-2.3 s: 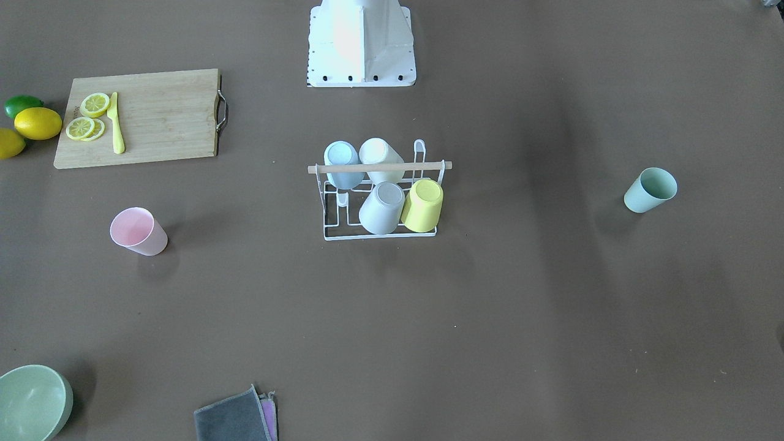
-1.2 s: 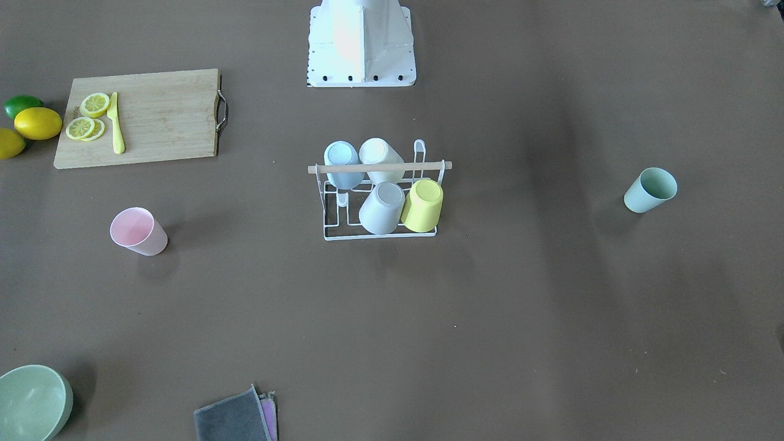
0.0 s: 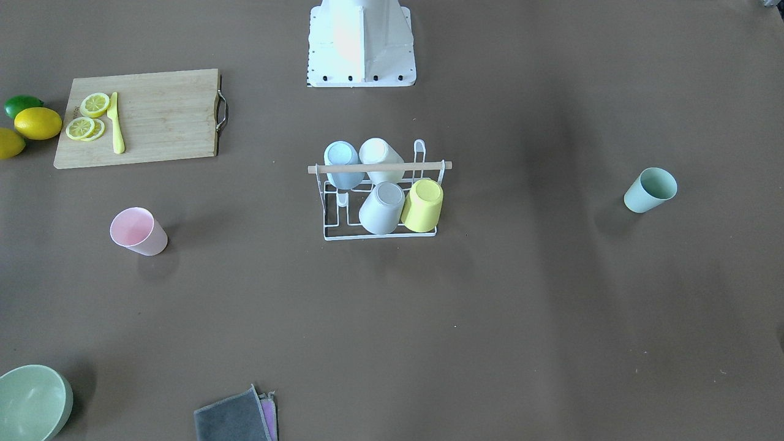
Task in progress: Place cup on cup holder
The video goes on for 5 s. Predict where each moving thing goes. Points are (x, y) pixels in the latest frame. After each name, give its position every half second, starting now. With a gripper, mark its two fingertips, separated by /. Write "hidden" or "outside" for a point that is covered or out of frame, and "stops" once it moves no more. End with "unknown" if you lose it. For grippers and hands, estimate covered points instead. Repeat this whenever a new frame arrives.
robot's left gripper: outside outside outside/(761, 193) (783, 211)/(729, 202) (751, 223)/(701, 216) (718, 218)/(673, 213) (699, 218)/(656, 214) (683, 214)/(641, 210) (674, 210)/(633, 207) (670, 210)/(630, 205) (666, 209)/(626, 205)
robot's right gripper: outside outside (7, 177)/outside (64, 190)/(1, 220) (117, 217)/(66, 255) (155, 220)/(117, 261) (172, 214)/(143, 254) (176, 210)/(152, 250) (176, 207)/(155, 247) (168, 207)/(149, 248) (162, 210)/(144, 251)

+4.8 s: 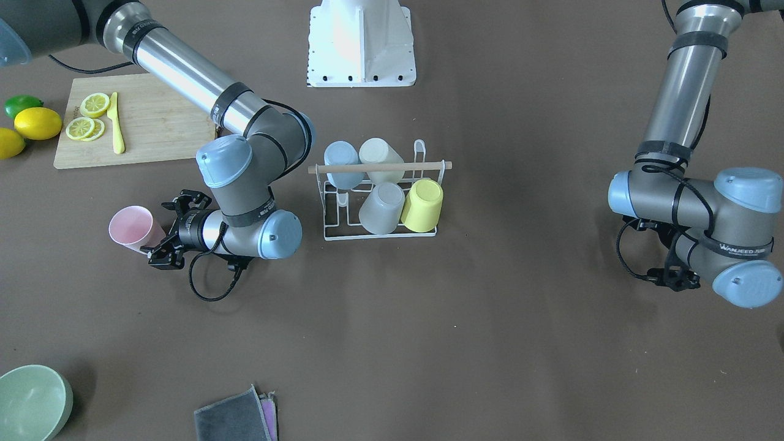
robot's left gripper: (669, 209)/(629, 205) (666, 207)/(626, 202) (664, 204)/(624, 199) (660, 202)/(621, 197) (662, 199)/(623, 193) (661, 198)/(623, 193) (656, 194)/(628, 190) (662, 185)/(633, 182) (685, 176)/(653, 171) (696, 174)/(661, 168) (707, 167)/(672, 162)
robot's right gripper: (165, 207)/(146, 248) (157, 213)/(140, 254) (150, 215)/(133, 256) (148, 216)/(130, 257) (143, 216)/(126, 257) (140, 216)/(122, 257) (135, 214)/(117, 255) stops

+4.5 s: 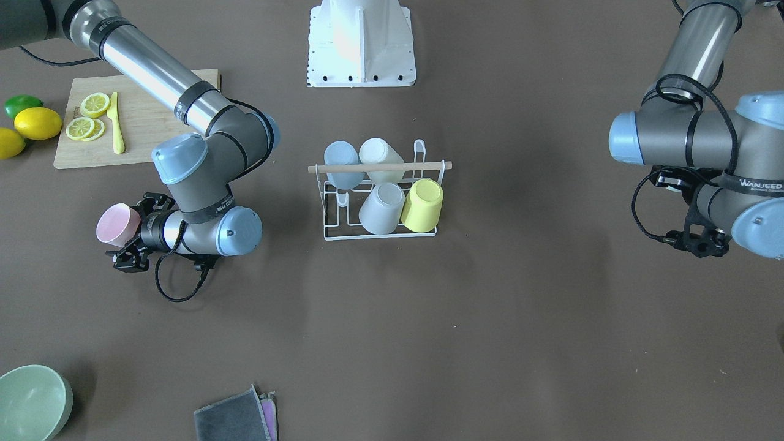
pink cup: (122, 225) (122, 225) (122, 225) (122, 226) (120, 227) hidden hidden (110, 223) (127, 224) (139, 232) (151, 241)
mint green cup: hidden hidden hidden hidden (658, 216) (649, 214) (636, 209) (613, 198) (570, 177) (523, 148) (475, 120)
robot's left gripper: (696, 174)/(661, 168) (707, 167)/(672, 162) (718, 166)/(683, 158) (690, 204)/(653, 192) (679, 233)/(640, 221) (673, 244)/(633, 230) (653, 229)/(608, 218) (631, 224)/(587, 206) (570, 201)/(530, 182) (513, 164)/(476, 145) (484, 137)/(450, 116)
robot's right gripper: (129, 211)/(112, 252) (130, 211)/(112, 252) (129, 211)/(112, 252) (130, 211)/(112, 251) (125, 216)/(110, 248) (101, 212)/(79, 245) (91, 199)/(61, 231) (105, 203)/(77, 236) (144, 206)/(128, 243) (159, 220)/(150, 259) (167, 230)/(157, 270)

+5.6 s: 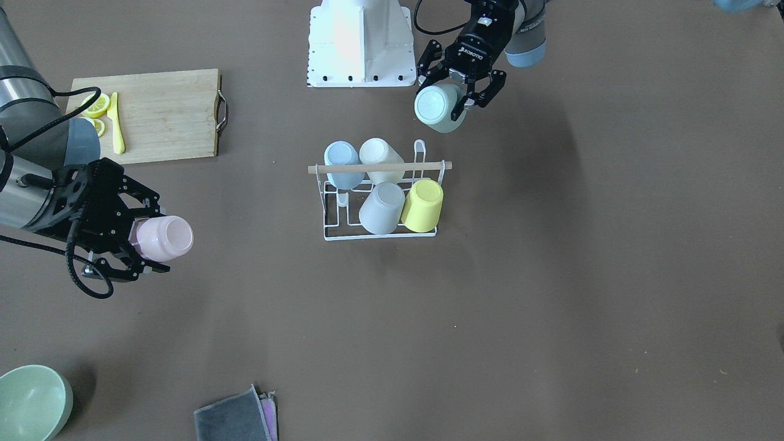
pink cup: (162, 238) (181, 236) (201, 234) (224, 227) (241, 210) (245, 189) (266, 176) (302, 170) (325, 173) (340, 182) (347, 187)
mint green cup: (440, 105) (437, 110) (434, 114) (429, 116) (425, 120) (424, 128) (423, 132) (424, 135) (423, 139) (422, 142) (420, 150)
robot's left gripper: (451, 118)/(418, 102) (443, 123)/(410, 107) (441, 129)/(409, 113) (440, 124)/(407, 107) (435, 131)/(402, 114) (432, 139)/(400, 123) (432, 143)/(400, 128) (433, 147)/(401, 132) (433, 150)/(400, 136) stops
robot's right gripper: (178, 229)/(169, 268) (178, 223)/(168, 262) (205, 224)/(191, 261) (265, 222)/(250, 261) (261, 199)/(249, 240) (251, 177)/(245, 221) (303, 142)/(306, 182) (330, 143)/(335, 181) (347, 170)/(347, 209) (364, 177)/(363, 214) (368, 176)/(368, 212)

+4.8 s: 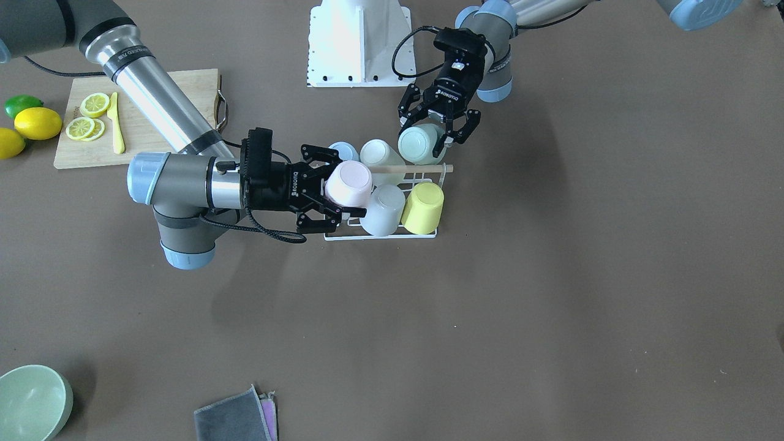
pink cup: (348, 186) (346, 187) (347, 187) (349, 186) (349, 186) (348, 186) (347, 186) (345, 192) (344, 201) (342, 209) (342, 209)
robot's left gripper: (432, 155)/(400, 141) (440, 154)/(397, 134) (445, 149)/(400, 129) (469, 125)/(417, 104) (511, 128)/(449, 112) (585, 199)/(517, 184) (668, 254)/(603, 238) (683, 258)/(622, 244) (744, 218)/(688, 213) (772, 180)/(725, 182) outside
robot's right gripper: (368, 176)/(368, 212) (366, 177)/(366, 213) (367, 178)/(367, 213) (368, 176)/(368, 212) (370, 174)/(370, 209) (369, 174)/(369, 209) (366, 175)/(366, 210) (366, 176)/(366, 212) (363, 171)/(361, 218) (359, 177)/(357, 225) (360, 191)/(354, 242)

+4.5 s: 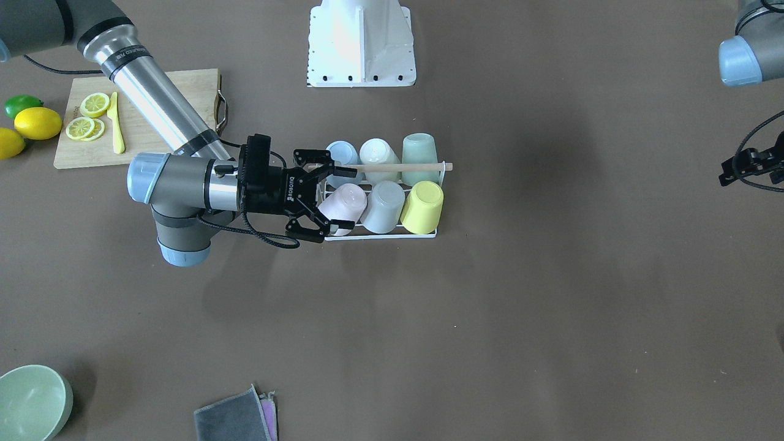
robot's left gripper: (771, 180)/(724, 182) outside outside outside outside outside outside outside outside outside outside
robot's right gripper: (359, 177)/(357, 225) (360, 191)/(354, 242) (356, 196)/(349, 248) (331, 218)/(320, 274) (322, 264)/(298, 323) (289, 323)/(245, 367) (201, 358)/(142, 379) (64, 343)/(1, 351) (10, 239)/outside outside outside

